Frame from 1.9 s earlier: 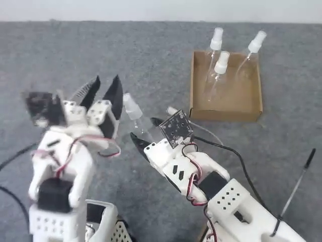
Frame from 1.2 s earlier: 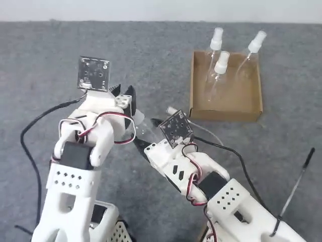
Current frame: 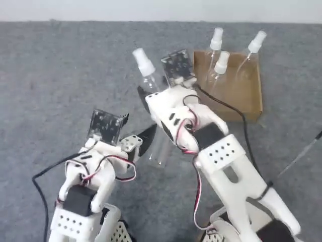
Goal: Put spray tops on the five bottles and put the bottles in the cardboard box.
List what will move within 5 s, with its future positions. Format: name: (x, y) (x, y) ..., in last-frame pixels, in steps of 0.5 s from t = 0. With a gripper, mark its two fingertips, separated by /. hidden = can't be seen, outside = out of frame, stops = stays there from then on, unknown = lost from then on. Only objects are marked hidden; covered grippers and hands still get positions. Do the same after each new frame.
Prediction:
clear bottle with white spray top: (153, 88) (140, 104) (147, 111) (183, 99) (219, 88) (256, 76) (253, 77) (251, 78) stops
left gripper: (129, 113)/(157, 123) (129, 115)/(156, 129) (128, 113)/(155, 128) (126, 112)/(154, 124) (123, 111)/(152, 121) (121, 110)/(151, 117) stops
right gripper: (138, 86)/(163, 77) (127, 109)/(150, 96) (130, 113)/(153, 102) (169, 101)/(192, 94) (208, 89)/(231, 86) (247, 77)/(270, 79) (242, 78)/(265, 81) (239, 79)/(262, 82) (239, 80)/(261, 83) stops

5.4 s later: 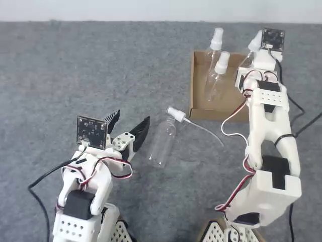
clear plastic bottle: (163, 143) (163, 143) (163, 143) (163, 143) (163, 143) (163, 143) hidden (176, 129) (222, 128) (278, 134) (302, 145)
left gripper: (120, 109)/(150, 115) (120, 109)/(150, 115) (120, 109)/(150, 115) (115, 109)/(146, 114) (108, 108)/(138, 111) (90, 115)/(120, 114) (86, 117)/(116, 115) (92, 115)/(123, 116) (120, 109)/(148, 114) (144, 102)/(169, 109) (157, 102)/(179, 108)
right gripper: (236, 81)/(263, 84) (236, 81)/(264, 84) (237, 79)/(264, 82) (221, 79)/(248, 79) (194, 82)/(220, 77) (153, 127)/(178, 118) (150, 142)/(171, 133) (162, 139)/(181, 129) (216, 132)/(236, 125) (270, 142)/(290, 136) (291, 156)/(311, 149)

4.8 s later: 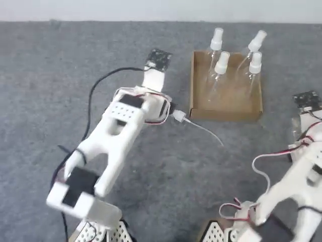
clear plastic bottle: (302, 141) (301, 150) stops
white spray top with tube: (189, 122) (189, 123) (187, 128) (189, 125) (183, 131) (171, 146) (167, 152) (160, 155) (148, 161) (133, 162) (130, 163)
left gripper: (153, 100)/(176, 105) (164, 105)/(184, 111) (167, 111)/(181, 122) (161, 110)/(177, 115) (163, 115)/(174, 114) (145, 116)/(158, 120) (139, 127)/(156, 128) (143, 137)/(162, 135) (140, 139)/(157, 142) (131, 138)/(145, 143) (129, 138)/(143, 142)

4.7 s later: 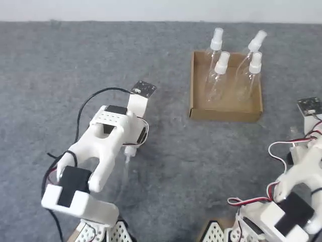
white spray top with tube: (127, 162) (131, 164) (135, 166) (134, 164) (128, 160) (125, 157) stops
left gripper: (128, 138)/(141, 142) (130, 137)/(145, 142) (132, 136)/(148, 143) (136, 141)/(150, 147) (134, 135)/(145, 139) (133, 132)/(141, 135) (133, 133)/(141, 136) stops
right gripper: (290, 159)/(310, 152) (290, 159)/(310, 152) (290, 159)/(310, 152) (291, 159)/(311, 152) (291, 159)/(312, 151) (296, 152)/(316, 146) (302, 143)/(321, 140) (301, 143)/(320, 144) (303, 137)/(320, 145) (296, 136)/(316, 138) (290, 136)/(313, 133)

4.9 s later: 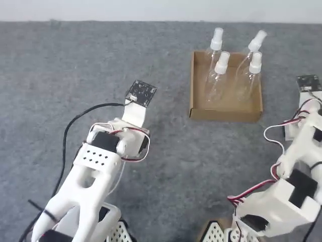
clear plastic bottle: hidden hidden hidden hidden hidden hidden (175, 137) (163, 143) (151, 148) (144, 152) (144, 152)
white spray top with tube: (125, 159) (125, 160) (125, 160) (125, 160) (123, 156) (115, 133) (109, 104) (106, 99) (104, 95) (101, 92) (100, 92)
left gripper: (132, 135)/(141, 138) (132, 135)/(141, 138) (132, 135)/(141, 139) (132, 135)/(141, 139) (130, 130)/(139, 133) (116, 102)/(128, 104) (102, 73)/(117, 73) (95, 69)/(110, 68) (88, 64)/(102, 63) (82, 62)/(96, 59) (79, 61)/(93, 58)
right gripper: (290, 136)/(313, 133) (289, 136)/(312, 136) (288, 137)/(311, 138) (287, 138)/(309, 136) (282, 129)/(303, 125) (235, 116)/(257, 110) (161, 139)/(181, 126) (147, 144)/(167, 129) (133, 148)/(153, 133) (125, 151)/(144, 135) (125, 151)/(144, 135)

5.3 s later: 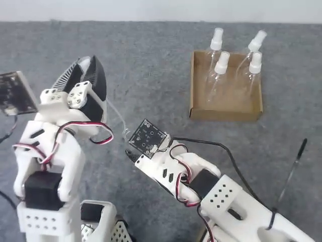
clear plastic bottle: (144, 152) (150, 144) (156, 136) (161, 129) (163, 123) (164, 118) (161, 109) (146, 94) hidden hidden hidden
white spray top with tube: (100, 90) (118, 98) (136, 106) (151, 111) (153, 105) (155, 99) (153, 91) (140, 76) hidden hidden hidden
left gripper: (80, 58)/(94, 55) (97, 69)/(113, 67) (114, 79)/(132, 79) (127, 88)/(146, 90) (120, 94)/(139, 95) (113, 100)/(132, 101) (111, 107)/(132, 110) (125, 117)/(155, 130) (125, 118)/(158, 129) stops
right gripper: (125, 151)/(144, 135) (130, 142)/(150, 126) (135, 133)/(155, 117) (139, 125)/(160, 108) (141, 118)/(163, 102) (143, 111)/(165, 96) (142, 103)/(165, 89) (135, 94)/(159, 82) (160, 93)/(185, 81) (190, 88)/(215, 80) (215, 83)/(239, 82)

